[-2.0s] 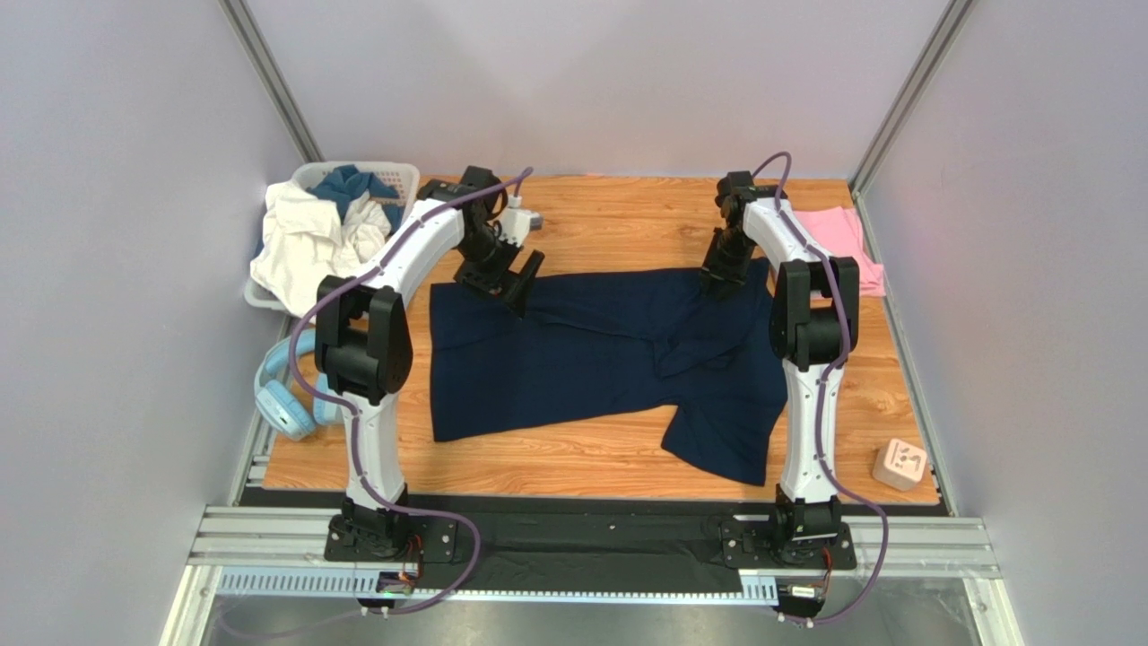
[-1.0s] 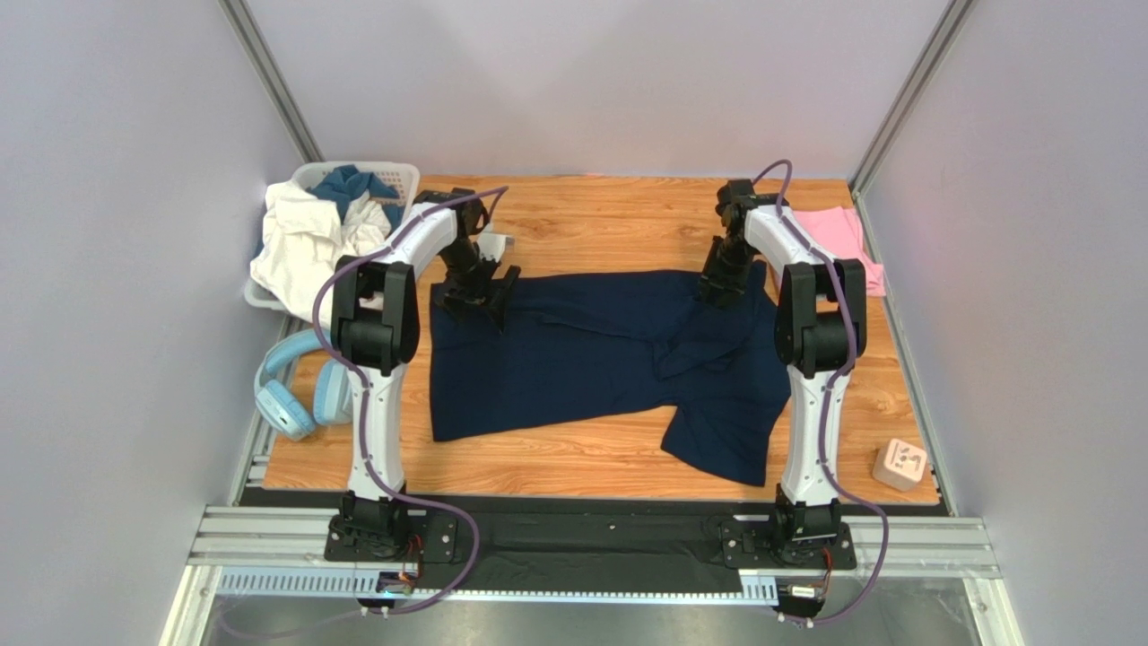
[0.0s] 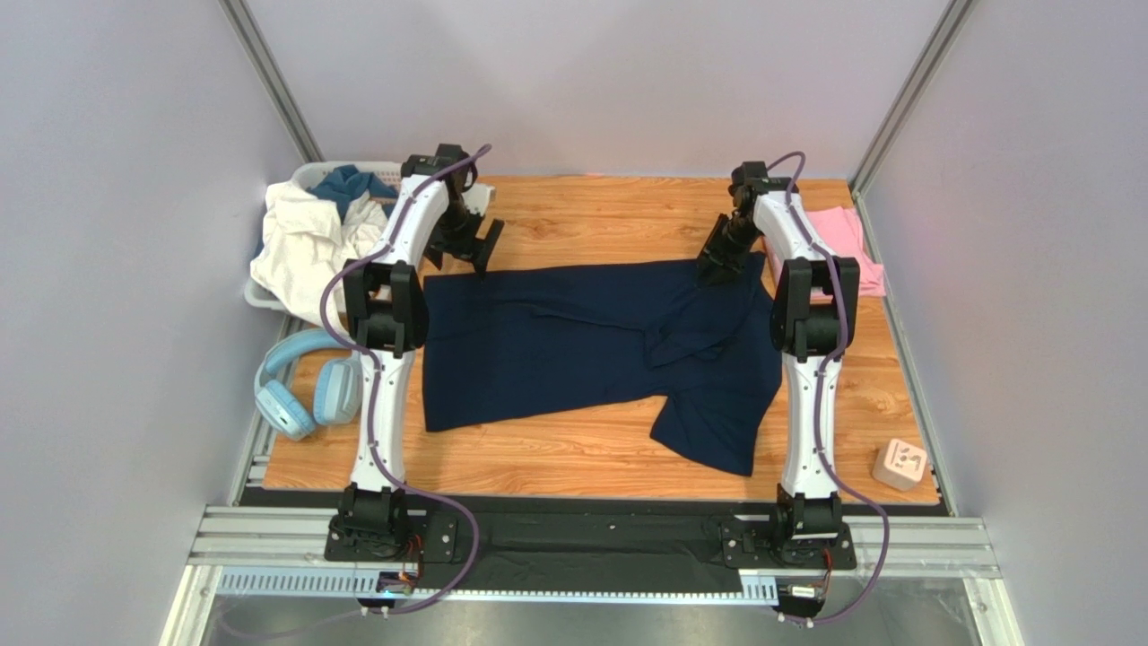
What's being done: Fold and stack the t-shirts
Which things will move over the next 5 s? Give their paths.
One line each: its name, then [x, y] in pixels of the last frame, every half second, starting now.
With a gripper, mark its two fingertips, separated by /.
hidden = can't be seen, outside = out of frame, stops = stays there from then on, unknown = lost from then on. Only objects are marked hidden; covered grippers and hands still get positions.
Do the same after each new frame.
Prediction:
robot's left gripper: [444, 269]/[483, 279] [448, 291]/[487, 303] [461, 340]/[498, 352] [448, 353]/[486, 368] [438, 306]/[476, 324] [434, 337]/[473, 360] [417, 394]/[453, 419] [420, 392]/[456, 417] [422, 390]/[458, 414] [424, 388]/[460, 412] [411, 387]/[446, 414]
robot's right gripper: [698, 278]/[708, 284] [699, 274]/[711, 282] [698, 276]/[712, 284] [689, 304]/[702, 311] [691, 294]/[704, 302] [705, 296]/[726, 308] [705, 442]/[724, 452] [714, 441]/[737, 454] [728, 462]/[750, 475] stops

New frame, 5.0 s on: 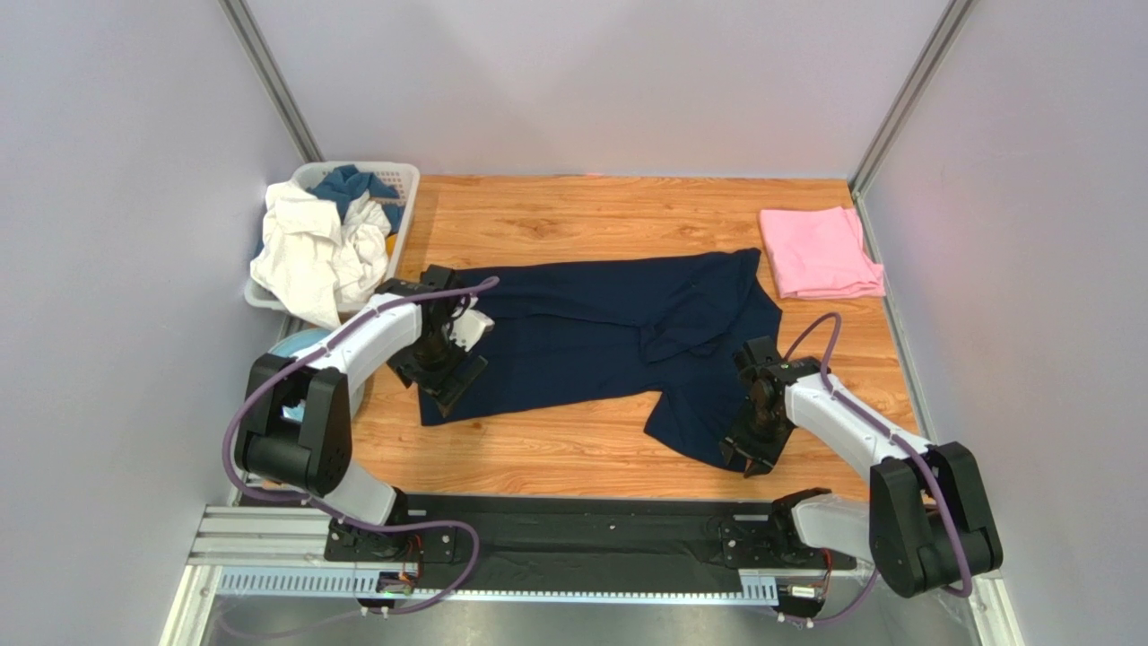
navy t-shirt: [606, 343] [606, 343] [607, 342] [608, 341] [609, 343] [614, 352] [615, 353] [611, 336] [609, 329] [606, 325] [601, 320]
robot's left gripper: [411, 387]/[446, 414] [405, 410]/[435, 438] [420, 405]/[443, 425] [430, 414]/[431, 414] [429, 412]/[429, 412] [423, 401]/[423, 401] [411, 399]/[411, 399] [418, 336]/[418, 336] [420, 316]/[420, 316] [423, 313]/[423, 313] [405, 285]/[432, 318]
robot's right gripper: [727, 462]/[745, 473] [727, 462]/[745, 473] [727, 462]/[744, 472] [733, 464]/[733, 464] [735, 456]/[735, 456] [736, 476]/[736, 476] [742, 451]/[742, 451] [748, 389]/[748, 389] [747, 321]/[747, 321] [738, 287]/[738, 287] [733, 279]/[733, 279]

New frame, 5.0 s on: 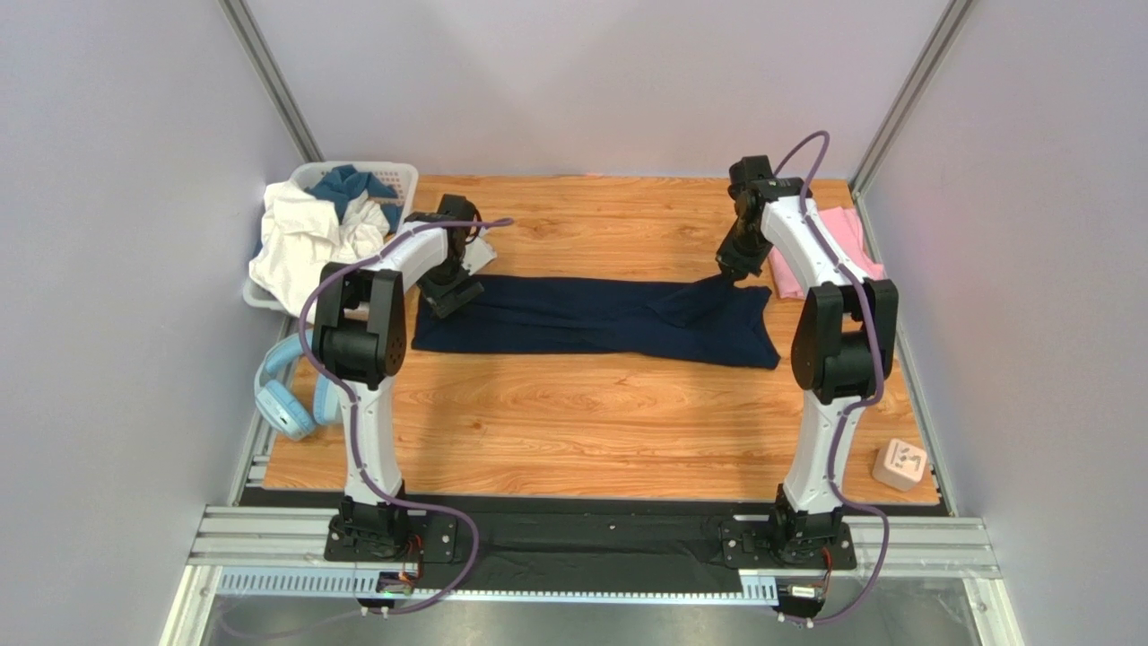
robot's left gripper: [404, 283]/[431, 317] [430, 260]/[463, 297] [454, 327]/[481, 359] [441, 311]/[470, 341] [441, 295]/[472, 326] [439, 328]/[469, 355] [442, 327]/[474, 348] [424, 341]/[456, 361] [431, 326]/[463, 346] stops
robot's right gripper: [731, 280]/[731, 280] [721, 240]/[726, 242] [745, 252]/[753, 256] [714, 329]/[720, 332] [717, 335]/[721, 337] [722, 334]/[725, 336] [731, 334]/[734, 336] [748, 327]/[751, 329] [682, 277]/[688, 279] [655, 311]/[668, 315] [647, 329]/[659, 332]

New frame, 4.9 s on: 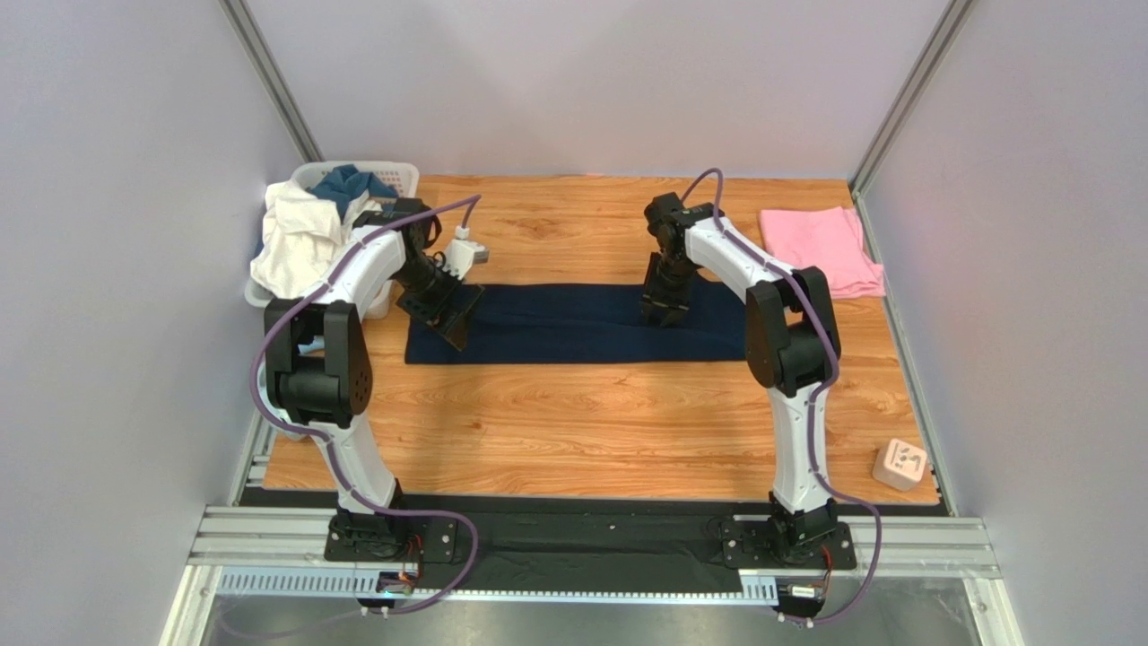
robot's right gripper: [647, 321]/[662, 326] [651, 327]/[651, 327] [645, 310]/[654, 312] [647, 312]/[657, 315] [653, 300]/[657, 302] [654, 298]/[654, 298] [649, 263]/[654, 266] [679, 270]/[693, 276] [678, 289]/[690, 295] [672, 298]/[683, 303] [670, 288]/[670, 288]

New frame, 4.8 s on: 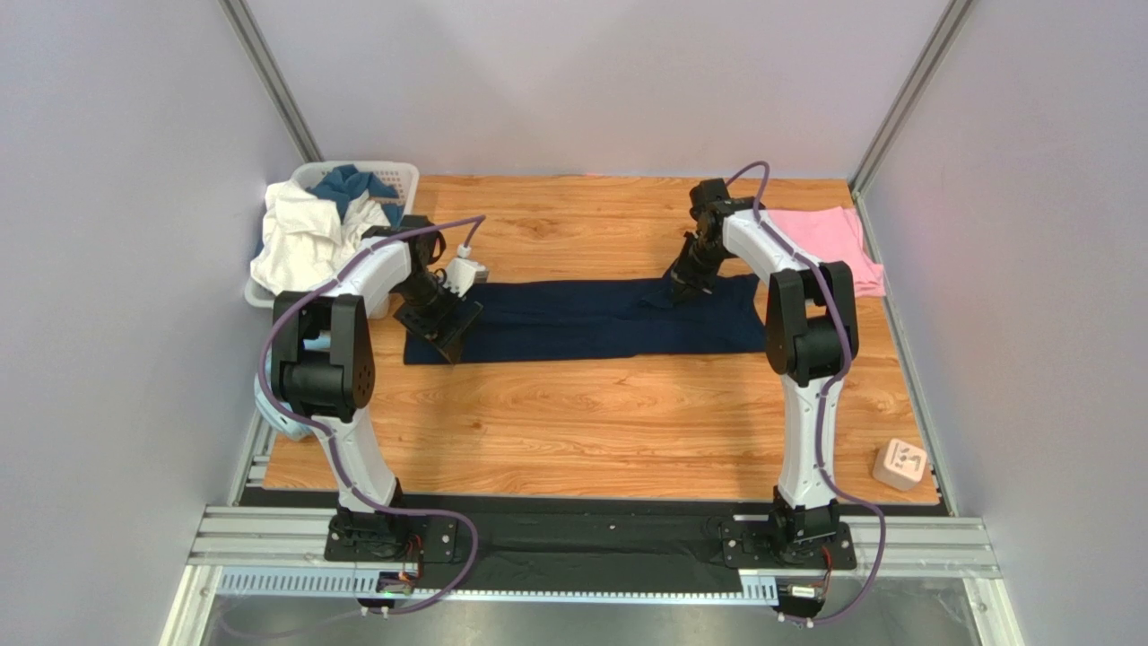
robot's left gripper: [425, 341]/[456, 362] [425, 342]/[457, 363] [425, 342]/[456, 363] [431, 316]/[463, 336] [473, 323]/[501, 343] [428, 331]/[460, 346] [472, 303]/[501, 328] [511, 325]/[537, 344] [546, 278]/[574, 298] [598, 265]/[629, 282] [607, 279]/[638, 291]
robot's right gripper: [674, 300]/[674, 300] [650, 246]/[650, 246] [641, 253]/[672, 271] [674, 249]/[703, 271] [657, 308]/[681, 331] [663, 308]/[687, 330] [672, 237]/[699, 260] [651, 252]/[671, 269] [659, 240]/[680, 262] [682, 225]/[701, 243] [692, 223]/[707, 239]

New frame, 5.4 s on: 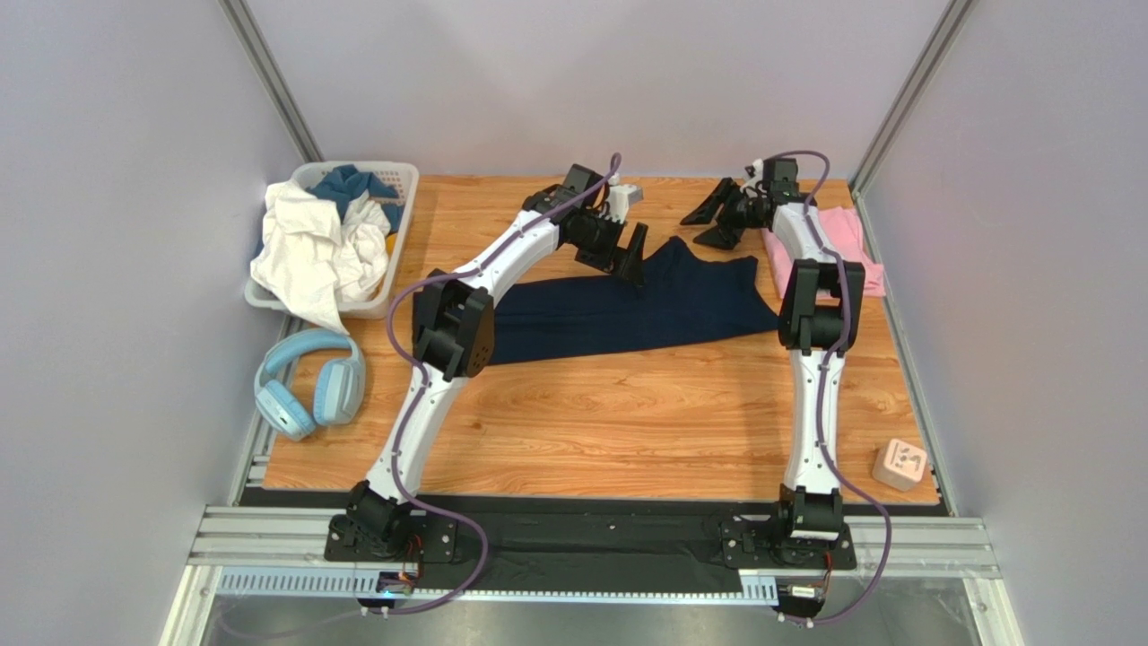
robot's left gripper: [613, 272]/[644, 282] [606, 284]/[637, 293] [582, 282]/[614, 289] [582, 283]/[613, 290] [579, 284]/[611, 292] [577, 281]/[610, 289] [661, 305]/[681, 325] [659, 326]/[680, 344] [668, 313]/[690, 321] [653, 295]/[672, 288] [662, 310]/[680, 299]
robot's right gripper: [683, 224]/[695, 240] [671, 236]/[687, 246] [683, 249]/[688, 250] [685, 243]/[685, 243] [688, 216]/[688, 216] [684, 256]/[684, 256] [688, 229]/[688, 229] [691, 231]/[691, 231] [689, 236]/[689, 236] [689, 235]/[689, 235] [688, 225]/[688, 225]

